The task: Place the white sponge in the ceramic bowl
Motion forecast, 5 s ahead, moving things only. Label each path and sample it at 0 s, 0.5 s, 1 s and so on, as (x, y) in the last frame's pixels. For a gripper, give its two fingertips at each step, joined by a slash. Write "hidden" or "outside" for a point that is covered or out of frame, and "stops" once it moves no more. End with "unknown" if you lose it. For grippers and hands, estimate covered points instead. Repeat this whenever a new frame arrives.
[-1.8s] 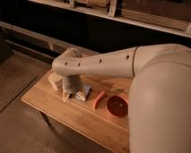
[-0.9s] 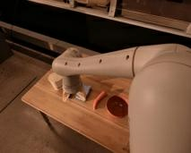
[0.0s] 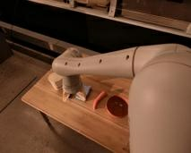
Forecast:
robot's right gripper: (66, 101)/(85, 99) (67, 100)/(85, 99) (73, 90)/(91, 91) (77, 88)/(94, 90) (78, 87)/(95, 88) (77, 87)/(93, 88) (75, 89)/(91, 91) (76, 90)/(92, 91) (75, 93)/(91, 95) (80, 95)/(88, 96) (84, 93)/(85, 93)

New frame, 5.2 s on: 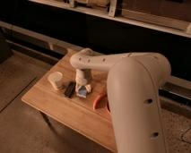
blue-white sponge: (83, 90) (85, 86) (92, 88) (105, 94) (119, 105) (122, 102) (118, 99) (115, 100) (114, 103) (113, 106) (113, 107)
robot's right gripper: (84, 91)/(85, 91) (88, 85)/(89, 86) (95, 87)/(97, 87) (110, 94)/(112, 95) (124, 105)/(125, 105) (125, 100)/(127, 101) (119, 98)/(121, 99) (116, 100)/(118, 101) (115, 103)/(116, 104) (113, 107)/(115, 107) (118, 110)/(119, 111)

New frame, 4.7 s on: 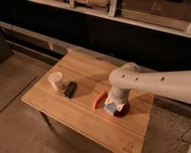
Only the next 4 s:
blue-white sponge: (112, 108) (113, 107) (114, 106) (116, 105) (114, 106) (114, 107) (114, 107) stops
robot's right gripper: (115, 108)/(116, 108) (119, 111)/(120, 112) (120, 107)/(121, 108) (118, 105)/(119, 105) (115, 106)/(117, 107) (111, 106)/(122, 111) (108, 102)/(126, 111) (107, 102)/(126, 110) (107, 98)/(126, 106)

